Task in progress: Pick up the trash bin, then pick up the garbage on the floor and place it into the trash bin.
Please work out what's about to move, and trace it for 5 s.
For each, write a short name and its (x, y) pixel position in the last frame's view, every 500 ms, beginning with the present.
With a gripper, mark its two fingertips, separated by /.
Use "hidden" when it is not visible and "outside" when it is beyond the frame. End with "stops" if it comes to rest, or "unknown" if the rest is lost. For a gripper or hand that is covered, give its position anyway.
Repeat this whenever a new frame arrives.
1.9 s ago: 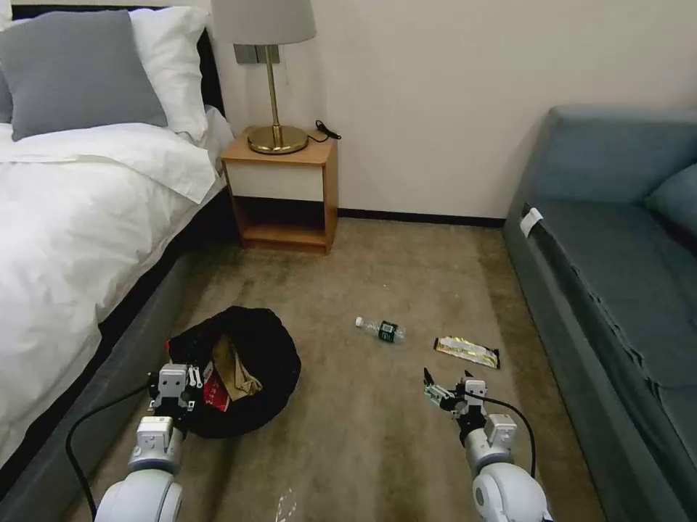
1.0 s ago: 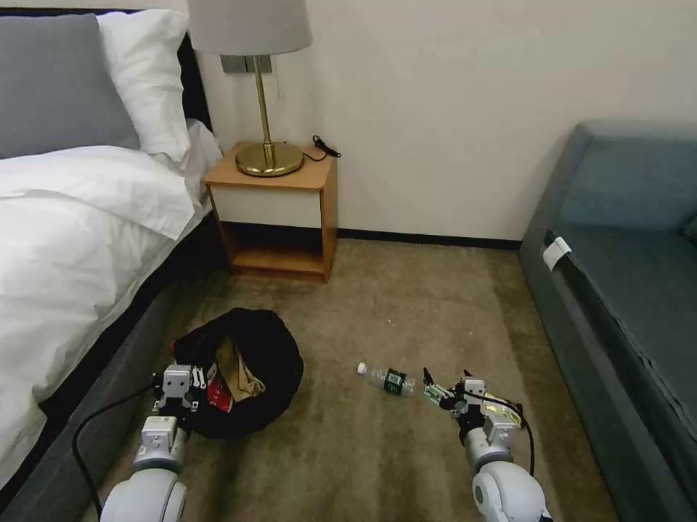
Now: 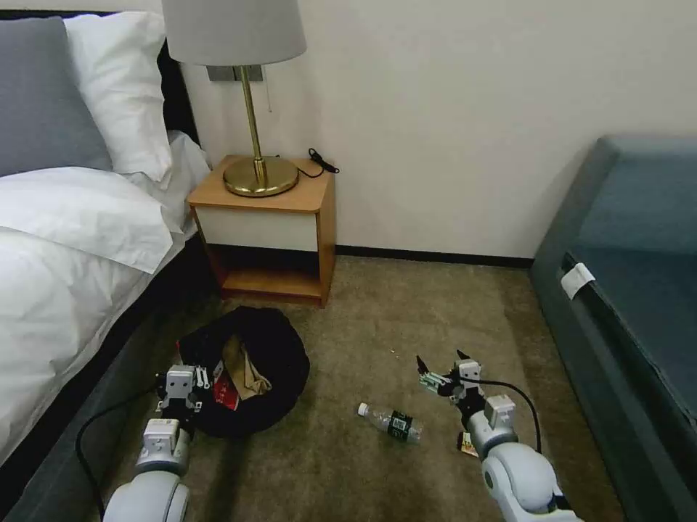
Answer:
trash bin with black liner: (244, 372) (236, 374) (231, 375) (223, 375) (227, 375) (230, 376) (232, 378) (232, 378) (235, 377) (237, 377) (240, 378)
clear plastic bottle with green label: (392, 423) (392, 423) (392, 423) (392, 423) (392, 423) (392, 423) (392, 424) (389, 424) (390, 423) (392, 405) (369, 370)
robot's left gripper: (197, 350)/(199, 350) (189, 354)/(191, 354) (185, 356)/(187, 356) (176, 354)/(178, 354) (182, 352)/(184, 353) (183, 351)/(185, 352) (185, 356)/(187, 356) (185, 355)/(187, 356) stops
robot's right gripper: (458, 352)/(418, 358) (412, 358)/(380, 379) (372, 377)/(347, 406) (363, 400)/(341, 432) (387, 402)/(366, 434) (406, 404)/(385, 435) (401, 412)/(381, 443) (401, 415)/(384, 442) (393, 420)/(386, 431) (396, 419)/(392, 425) (395, 405)/(391, 410)

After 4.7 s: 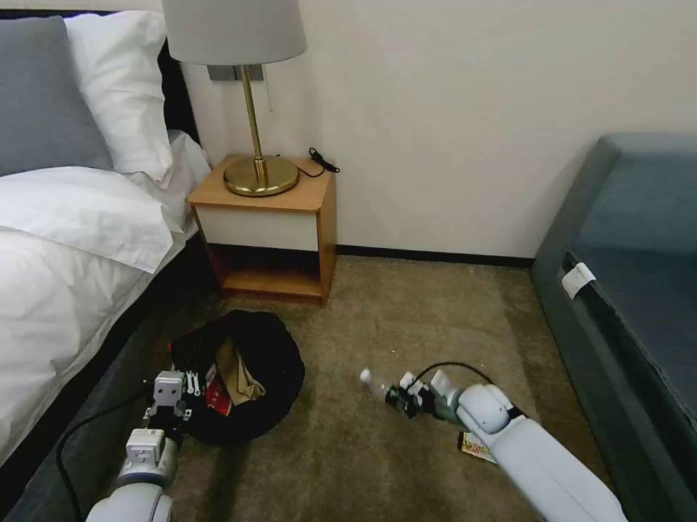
trash bin with black liner: (237, 377) (242, 379) (249, 382) (258, 381) (260, 380) (259, 380) (259, 378) stops
clear plastic bottle with green label: (393, 394) (352, 354) (304, 335) (263, 355) (261, 374) (261, 393) (262, 402) stops
robot's left gripper: (190, 354)/(192, 354) (192, 354)/(194, 354) (197, 352)/(199, 352) (202, 356)/(204, 357) (209, 355)/(211, 356) (210, 356)/(212, 356) (209, 356)/(211, 356) (209, 352)/(211, 352) (210, 348)/(212, 349) stops
robot's right gripper: (395, 415)/(392, 420) (391, 377)/(387, 382) (354, 331)/(349, 337) (286, 342)/(280, 350) (265, 365)/(260, 373) (280, 359)/(260, 382) (293, 356)/(262, 394) (339, 347)/(308, 382) (397, 356)/(369, 391) (436, 370)/(409, 406) (476, 391)/(449, 426)

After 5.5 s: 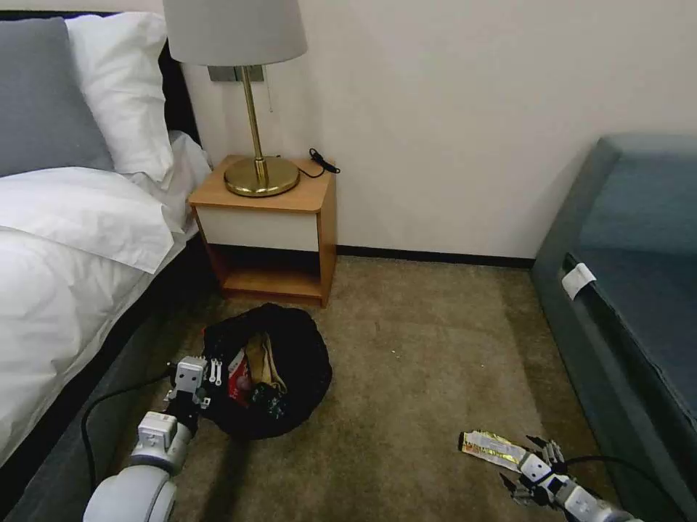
gold and silver snack wrapper: (501, 455) (501, 455) (501, 455) (501, 455) (501, 455) (501, 453) (500, 451) (501, 444) (507, 439) stops
robot's left gripper: (211, 345)/(213, 345) (217, 342)/(219, 342) (221, 340)/(223, 340) (225, 341)/(227, 341) (234, 340)/(236, 341) (230, 342)/(232, 342) (229, 342)/(231, 342) (228, 342)/(229, 342) (227, 340)/(229, 340) (230, 335)/(232, 335) (232, 335)/(234, 335)
robot's right gripper: (516, 416)/(489, 451) (536, 445)/(509, 482) (555, 450)/(529, 484) (558, 449)/(532, 482) (548, 439)/(524, 472) (542, 433)/(519, 466) (537, 434)/(516, 468) (534, 440)/(521, 460) (527, 450)/(526, 452) stops

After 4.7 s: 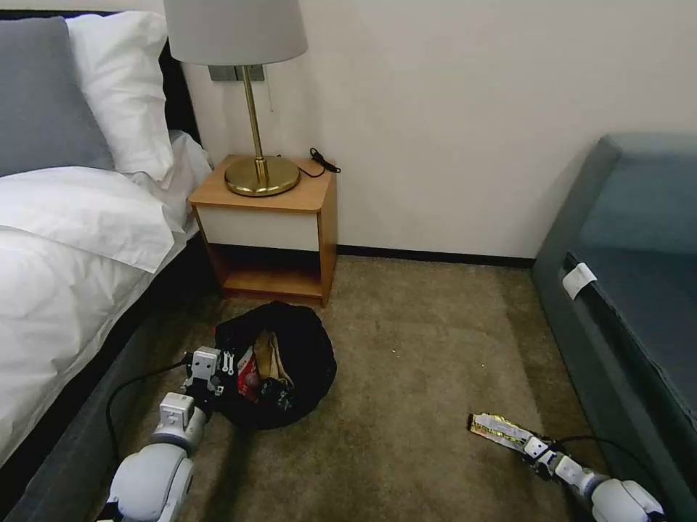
gold and silver snack wrapper: (509, 437) (509, 437) (509, 437) (509, 437) (509, 437) (508, 435) (508, 430) (507, 426) (507, 420) (505, 410) (470, 369)
robot's right gripper: (527, 451)/(527, 452) (529, 455)/(528, 456) (532, 433)/(520, 452) (539, 429)/(519, 463) (542, 426)/(525, 461) (547, 420)/(531, 454) (541, 426)/(529, 452) (532, 431)/(528, 440) (530, 435)/(530, 435) (530, 425)/(530, 425) (498, 378)/(498, 379)

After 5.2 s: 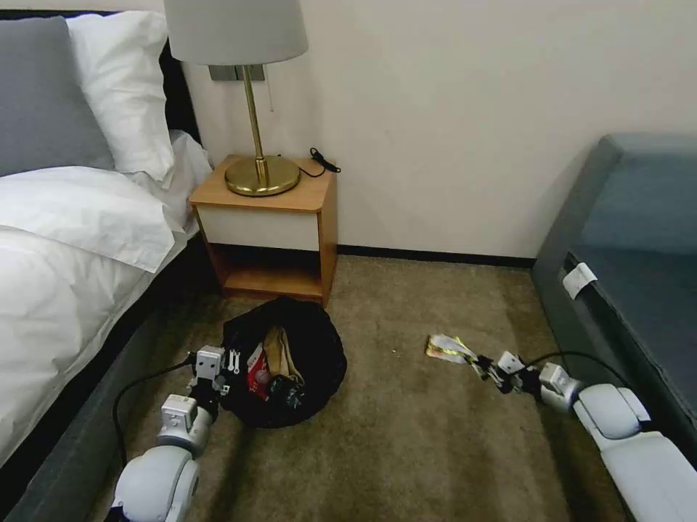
trash bin with black liner: (284, 362) (289, 361) (291, 361) (288, 363) (288, 364) (288, 362) (288, 360) (278, 358) (268, 356) (258, 355) (249, 366)
gold and silver snack wrapper: (456, 352) (392, 343) (337, 341) (308, 345) (297, 347) (292, 354) (286, 360) (283, 359) (280, 358) (277, 357) (267, 368)
robot's left gripper: (237, 335)/(239, 335) (242, 336)/(244, 336) (244, 336)/(246, 337) (241, 338)/(243, 338) (243, 340)/(245, 341) (240, 339)/(242, 339) (238, 336)/(240, 336) (221, 333)/(223, 333) (206, 348)/(208, 347) (210, 356)/(211, 355) (197, 371)/(203, 366)
robot's right gripper: (474, 360)/(474, 360) (411, 343)/(411, 343) (351, 352)/(351, 352) (328, 356)/(328, 356) (317, 350)/(315, 354) (324, 340)/(308, 364) (359, 313)/(330, 348) (418, 314)/(384, 340) (435, 333)/(400, 355) (438, 340)/(402, 362) (440, 348)/(403, 370)

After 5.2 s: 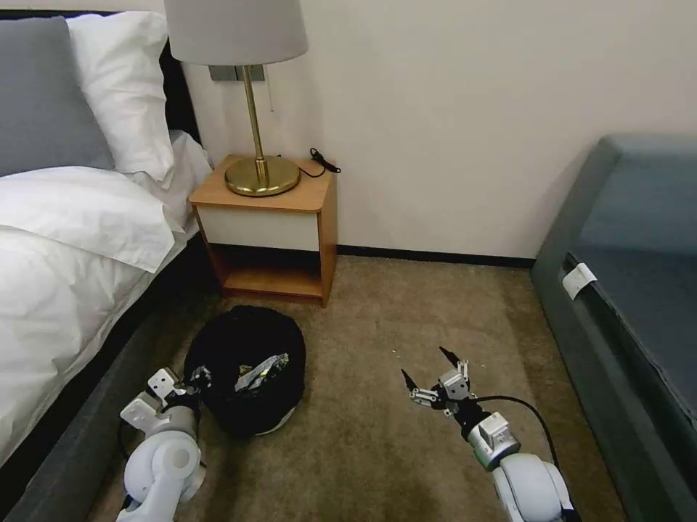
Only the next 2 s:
robot's left gripper: (193, 375)/(206, 364) (164, 382)/(201, 356) (142, 359)/(190, 339) (205, 333)/(253, 332) (254, 324)/(300, 332)
robot's right gripper: (443, 351)/(405, 373) (450, 355)/(411, 376) (452, 354)/(411, 371) (461, 353)/(418, 366) (469, 355)/(425, 361)

